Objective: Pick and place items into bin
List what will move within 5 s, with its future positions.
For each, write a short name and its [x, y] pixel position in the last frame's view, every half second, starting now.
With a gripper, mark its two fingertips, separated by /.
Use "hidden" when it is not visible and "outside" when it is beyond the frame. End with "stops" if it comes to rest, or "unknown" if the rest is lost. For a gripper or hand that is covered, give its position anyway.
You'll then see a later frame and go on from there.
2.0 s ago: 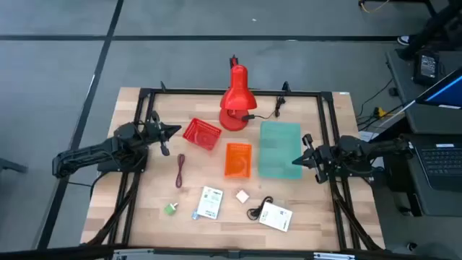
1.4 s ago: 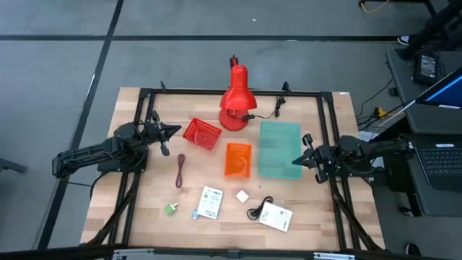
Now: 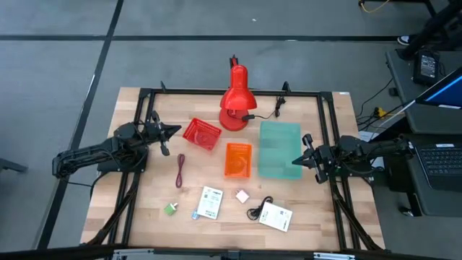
robot's left gripper: [181, 127]/[181, 127] [181, 127]/[181, 127] [181, 127]/[181, 127] [183, 136]/[183, 137] [183, 138]/[183, 138] [182, 136]/[182, 137] [182, 137]/[182, 137] stops
robot's right gripper: [293, 162]/[293, 162] [293, 162]/[293, 162] [293, 162]/[293, 162] [293, 162]/[293, 162] [292, 157]/[292, 157] [292, 154]/[292, 154] [292, 154]/[292, 154] [292, 154]/[292, 154] [288, 156]/[288, 156] [288, 171]/[288, 171] [293, 187]/[293, 187]

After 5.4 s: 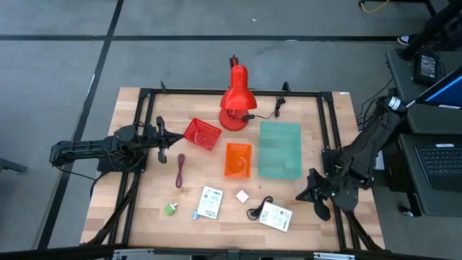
robot's right gripper: [297, 200]/[297, 200] [297, 203]/[297, 203] [296, 202]/[296, 202] [296, 204]/[296, 197] [297, 207]/[298, 197] [295, 209]/[297, 200] [292, 214]/[293, 206] [289, 217]/[291, 209] [286, 217]/[288, 209] stops

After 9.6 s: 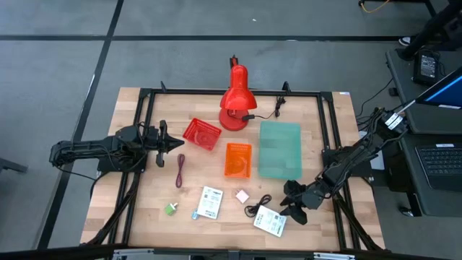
robot's right gripper: [280, 214]/[280, 206] [280, 213]/[280, 205] [278, 213]/[279, 205] [278, 215]/[279, 206] [280, 214]/[281, 205] [281, 221]/[282, 215] [281, 216]/[282, 210] [287, 212]/[288, 208] [290, 213]/[292, 209] [289, 215]/[292, 209] [286, 220]/[290, 212]

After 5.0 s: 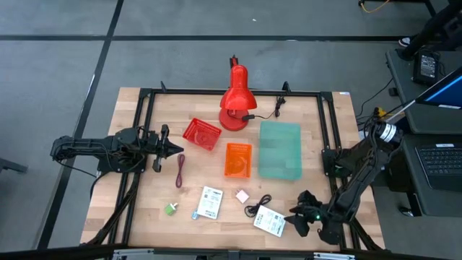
robot's left gripper: [184, 150]/[184, 150] [184, 150]/[184, 150] [184, 150]/[184, 150] [184, 151]/[184, 151] [187, 157]/[187, 157] [203, 174]/[203, 174] [228, 203]/[228, 203] [244, 226]/[244, 227] [257, 230]/[257, 230] stops
robot's right gripper: [286, 220]/[290, 212] [282, 226]/[287, 220] [281, 223]/[286, 217] [280, 218]/[285, 212] [278, 214]/[283, 207] stops

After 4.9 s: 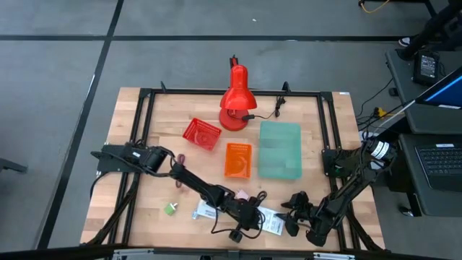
white-labelled hard drive: [269, 220] [270, 218] [271, 218] [270, 220] [270, 220] [271, 221] [266, 213] [267, 188] [273, 167] [278, 153] [279, 150]
pink charger plug: [242, 196] [241, 196] [241, 196] [240, 196] [236, 196] [232, 194] stops
robot's left gripper: [258, 229]/[258, 229] [258, 225]/[258, 225] [256, 225]/[256, 225] [256, 226]/[256, 226] [257, 230]/[257, 231] [249, 221]/[249, 221] [226, 189]/[226, 190] [215, 179]/[215, 179] [215, 178]/[215, 178] [217, 173]/[217, 173] [217, 173]/[217, 174]
robot's right gripper: [277, 214]/[281, 206] [277, 214]/[281, 206] [276, 223]/[279, 214] [273, 221]/[275, 216] [273, 220]/[274, 219] [276, 222]/[276, 221] [270, 215]/[270, 213] [270, 190]/[270, 188] [279, 161]/[279, 161] [283, 153]/[284, 152] [281, 152]/[282, 151]

